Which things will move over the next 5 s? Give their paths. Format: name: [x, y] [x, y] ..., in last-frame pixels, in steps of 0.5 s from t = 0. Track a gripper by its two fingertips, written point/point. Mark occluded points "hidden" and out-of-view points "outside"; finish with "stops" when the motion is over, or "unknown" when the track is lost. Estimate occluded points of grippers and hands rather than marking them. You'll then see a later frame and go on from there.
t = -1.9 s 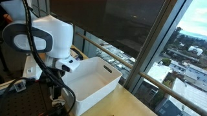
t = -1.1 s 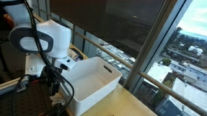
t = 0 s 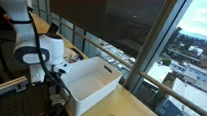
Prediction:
gripper: [57, 93]/[54, 83] [59, 94]/[55, 84] [62, 101]/[58, 90] [61, 95]/[58, 86] [60, 91]/[57, 82] [58, 91]/[55, 82] [58, 89]/[55, 81] [55, 91]/[53, 82] [53, 96]/[52, 86] [56, 103]/[55, 92] [55, 108]/[54, 97]

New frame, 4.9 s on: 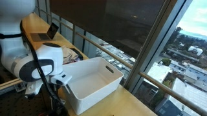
light grey sock: [58, 101] hidden hidden [56, 99] [63, 98] [69, 95] [79, 77] [86, 50] [81, 20] [96, 29] [92, 54]
gripper: [56, 107]/[54, 96] [55, 104]/[54, 97] [48, 102]/[48, 101] [51, 101]/[52, 100] [62, 97]/[63, 96] [72, 90]/[72, 89] [80, 75]/[80, 74] [81, 48]/[80, 48] [80, 15]/[80, 15] [94, 25]/[93, 24] [90, 48]/[89, 47]

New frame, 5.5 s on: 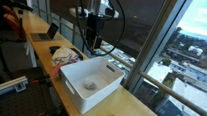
beige garment: [65, 55] [65, 55] [65, 55] [65, 55] [65, 55] [63, 57] [61, 58] [58, 59] [53, 59] [52, 59] [57, 49]
dark navy garment: [76, 54] [76, 54] [76, 54] [76, 54] [76, 54] [75, 55] [74, 55] [72, 55] [69, 55] [68, 54] [72, 50]
purple checkered scarf: [73, 61] [73, 61] [73, 61] [73, 61] [73, 61] [72, 61] [71, 62] [69, 62] [66, 63] [64, 63] [64, 61]
bright pink shirt: [61, 68] [61, 68] [61, 68] [61, 68] [61, 68] [61, 69] [60, 69] [59, 70] [57, 71] stops
cream white cloth: [57, 62] [57, 62] [57, 62] [57, 62] [57, 62] [56, 63] [55, 64] [53, 65] [49, 66] [48, 66] [50, 64]
brown and red plush toy: [59, 51] [59, 51] [59, 51] [59, 51] [59, 51] [58, 51] [57, 52] [56, 52] [55, 53] [54, 54] [54, 55]
gripper: [93, 55]/[89, 50] [94, 54]/[88, 48] [95, 55]/[89, 48] [84, 54]/[78, 49] [73, 51]/[67, 48] [73, 53]/[68, 50] [69, 63]/[64, 60] [66, 61]/[64, 60] [61, 60]/[61, 60] [59, 57]/[59, 57] [64, 46]/[64, 46]

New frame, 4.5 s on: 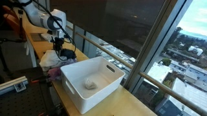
beige garment: [52, 59] [58, 48] [70, 32] [81, 15] [90, 2] [96, 3] [105, 1] [114, 2] [110, 7] [101, 36] [92, 67]
dark navy garment: [68, 54] [72, 50] [87, 38] [104, 25] [116, 19] [125, 17] [150, 10] [160, 12] [129, 24] [116, 43] [106, 64]
purple checkered scarf: [64, 63] [64, 61] [74, 53] [85, 44] [92, 36] [96, 39] [110, 35] [122, 46] [105, 54] [100, 66] [97, 78]
bright pink shirt: [57, 72] [57, 71] [65, 64] [69, 64] [72, 67] [74, 70] stops
cream white cloth: [48, 66] [50, 64] [52, 63] [53, 62] stops
brown and red plush toy: [54, 54] [54, 55] [59, 53] [62, 53] stops
gripper: [59, 57]/[59, 57] [65, 45]/[65, 45] [78, 27]/[78, 27] [97, 3]/[97, 3] outside outside outside outside outside [121, 8]/[121, 8] [114, 27]/[109, 28]

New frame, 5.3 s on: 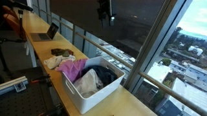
bright pink shirt: [73, 70] [73, 70] [73, 70] [73, 70] [73, 70] [73, 70] [74, 64] [80, 53] [94, 40] [95, 55] [86, 81]
gripper: [112, 26]/[105, 28] [88, 34]/[82, 34] [73, 54]/[68, 52] [69, 60]/[63, 59] [74, 62]/[67, 62] [72, 65]/[68, 65] [73, 58]/[73, 58] [86, 35]/[85, 35] [107, 5]/[107, 6] [107, 18]/[106, 19] [106, 24]/[99, 28]

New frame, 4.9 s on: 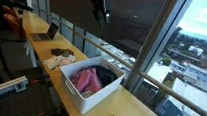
cream white cloth: [54, 62] [54, 62] [54, 62] [54, 62] [53, 62] [52, 62] [51, 61] [52, 57] [57, 41] [69, 24] [91, 26]
pale pink garment: [65, 63] [65, 63] [65, 63] [65, 63] [64, 63] [64, 63] [63, 62] [62, 59] [68, 49] [82, 35] [104, 42]
olive green sock: [66, 54] [66, 54] [66, 54] hidden hidden hidden hidden hidden [60, 59] stops
gripper: [108, 23]/[103, 27] [84, 33]/[79, 34] [72, 44]/[67, 43] [67, 56]/[62, 52] [63, 64]/[58, 59] [60, 66]/[56, 63] [58, 64]/[56, 63] [58, 58]/[58, 58] [65, 43]/[65, 43] [79, 27]/[79, 27] [102, 31]/[102, 31]

